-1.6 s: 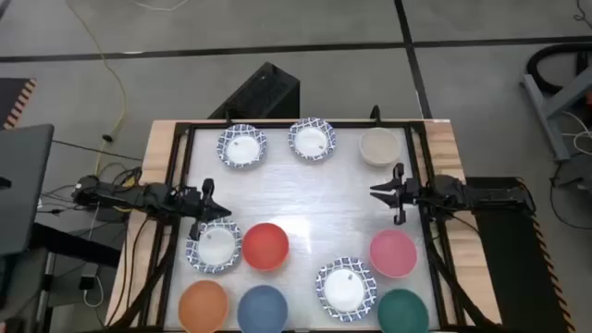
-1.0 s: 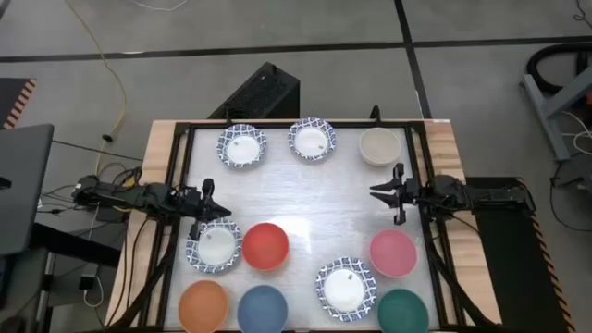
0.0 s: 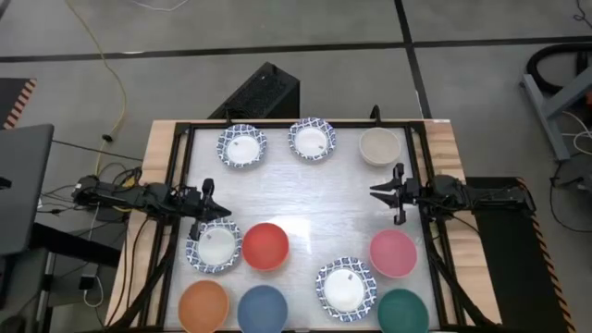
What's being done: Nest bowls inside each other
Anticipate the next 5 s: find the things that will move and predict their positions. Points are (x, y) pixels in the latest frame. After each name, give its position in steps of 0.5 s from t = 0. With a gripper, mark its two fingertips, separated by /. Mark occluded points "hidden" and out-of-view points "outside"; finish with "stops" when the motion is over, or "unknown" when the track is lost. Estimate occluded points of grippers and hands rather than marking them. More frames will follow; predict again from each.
robot's left gripper: (231, 214)/(231, 214) (231, 212)/(231, 212) (230, 197)/(230, 200) (221, 177)/(221, 186) (219, 169)/(222, 178) (222, 168)/(226, 177) (231, 174)/(235, 184) (240, 187)/(240, 199) stops
robot's right gripper: (368, 194)/(368, 188) (368, 194)/(368, 188) (370, 192)/(369, 186) (386, 172)/(386, 164) (378, 167)/(381, 153) (365, 148)/(373, 137) (346, 159)/(352, 147) (333, 222)/(331, 208) (330, 239)/(328, 227) (337, 260)/(335, 247) (338, 262)/(336, 250)

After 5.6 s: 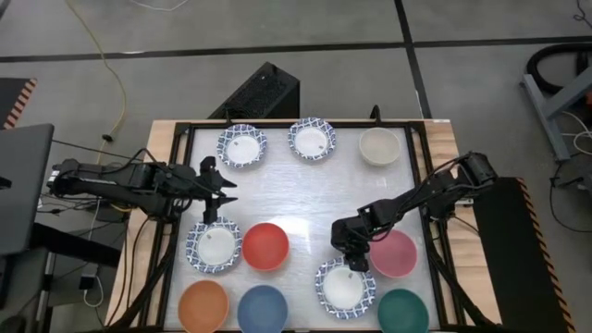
blue patterned paper bowl: (345, 288) (336, 272) (321, 216) (292, 187) (250, 190) (228, 223) (223, 231) (214, 234) (213, 240) (214, 242) (217, 243)
robot's left gripper: (237, 186)/(237, 197) (235, 175)/(237, 186) (230, 161)/(235, 170) (203, 131)/(213, 138) (184, 117)/(196, 122) (186, 113)/(197, 120) (185, 112)/(196, 119) (186, 113)/(197, 120) (189, 115)/(199, 123) (191, 118)/(201, 126) (191, 120)/(201, 127)
robot's right gripper: (345, 265)/(343, 256) (339, 247)/(339, 247) (331, 197)/(331, 197) (309, 161)/(309, 161) (267, 173)/(267, 173) (235, 207)/(235, 207) (232, 208)/(232, 208) (224, 214)/(224, 214) (219, 220)/(219, 220) (222, 220)/(222, 219) (227, 221)/(227, 221)

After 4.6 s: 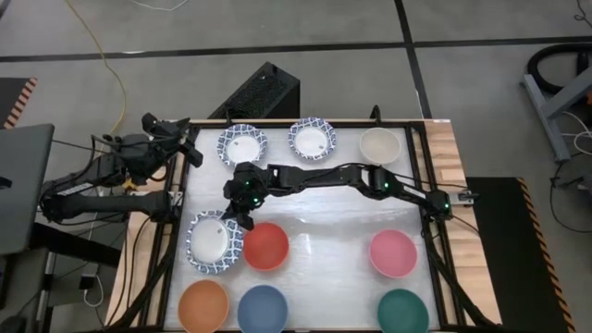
robot's left gripper: (191, 118)/(201, 126) (193, 121)/(202, 129) (193, 122)/(203, 129) (193, 122)/(203, 129) (196, 123)/(205, 131) (200, 132)/(208, 140) (216, 146)/(223, 155) (232, 153)/(236, 162) (234, 156)/(237, 166) (235, 157)/(237, 167) (237, 160)/(238, 170)
robot's right gripper: (222, 220)/(222, 219) (226, 222)/(226, 222) (219, 214)/(219, 214) (220, 216)/(220, 216) (224, 222)/(223, 217) (224, 218)/(222, 205) (268, 185)/(266, 170) (312, 176)/(309, 161) (359, 186)/(359, 171) (362, 206)/(364, 191) (354, 213)/(355, 198)

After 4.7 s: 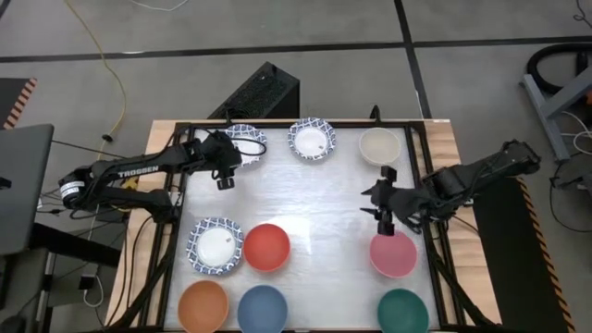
blue patterned paper bowl: (241, 146) (241, 145) (240, 144) (239, 144) (239, 143) (240, 174) (238, 202) (235, 208) (235, 207) (236, 203) (238, 196)
robot's left gripper: (235, 155)/(237, 166) (237, 160)/(239, 170) (237, 162)/(237, 164) (238, 163)/(238, 163) (239, 161)/(239, 161) (234, 193)/(234, 193) (223, 223)/(223, 223) (220, 224)/(220, 224) (220, 223)/(220, 223) (223, 219)/(223, 219) (219, 205)/(217, 213)
robot's right gripper: (359, 209)/(360, 194) (350, 216)/(352, 201) (347, 221)/(348, 206) (343, 229)/(344, 213) (339, 231)/(339, 215) (304, 247)/(299, 230) (264, 246)/(256, 231) (250, 243)/(241, 229) (244, 227)/(236, 213) (243, 218)/(242, 217) (245, 215)/(245, 215)

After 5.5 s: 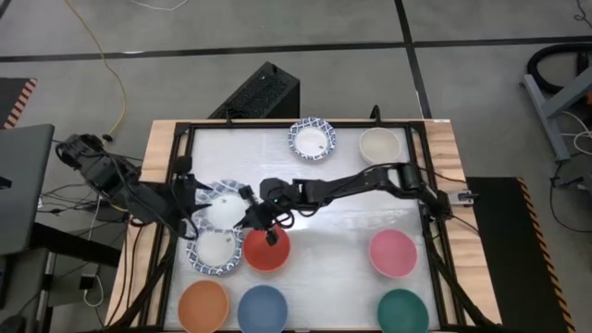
blue patterned paper bowl: (223, 206) (211, 232) (215, 242) stops
robot's left gripper: (213, 189)/(212, 203) (211, 181)/(211, 194) (210, 181)/(211, 194) (210, 181)/(211, 194) (210, 181)/(211, 194) (210, 181)/(211, 194) (212, 182)/(213, 195) (219, 178)/(221, 191) (250, 174)/(250, 187) (253, 160)/(253, 171) (254, 160)/(254, 171)
robot's right gripper: (234, 229)/(234, 229) (222, 252)/(221, 252) (228, 261)/(226, 258) (232, 268)/(223, 258) (228, 270)/(222, 264) (228, 266)/(227, 265) (229, 263)/(229, 262) (254, 207)/(254, 206) (317, 166)/(317, 166) (328, 164)/(328, 159) (309, 163)/(309, 149)

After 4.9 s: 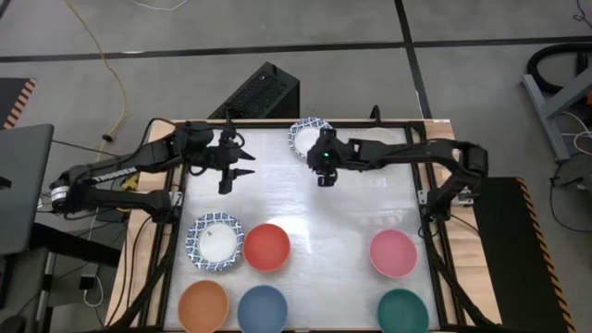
blue patterned paper bowl: (312, 139) (311, 138) (311, 136) (306, 137) (288, 158) (290, 178) (286, 192) (283, 202) (281, 210) (282, 202) (282, 194)
robot's left gripper: (254, 160)/(254, 171) (254, 160)/(254, 170) (254, 160)/(254, 170) (255, 163)/(255, 173) (258, 184)/(254, 195) (258, 196)/(255, 208) (259, 201)/(255, 212) (265, 203)/(261, 212) (264, 207)/(262, 210) (263, 208)/(263, 208) (262, 199)/(262, 199)
robot's right gripper: (310, 162)/(311, 149) (313, 164)/(313, 152) (314, 153)/(315, 148) (306, 155)/(306, 154) (296, 180)/(296, 180) (304, 200)/(304, 200) (302, 215)/(302, 215) (299, 222)/(299, 222) (300, 228)/(300, 228) (299, 228)/(298, 226) (297, 222)/(294, 213)

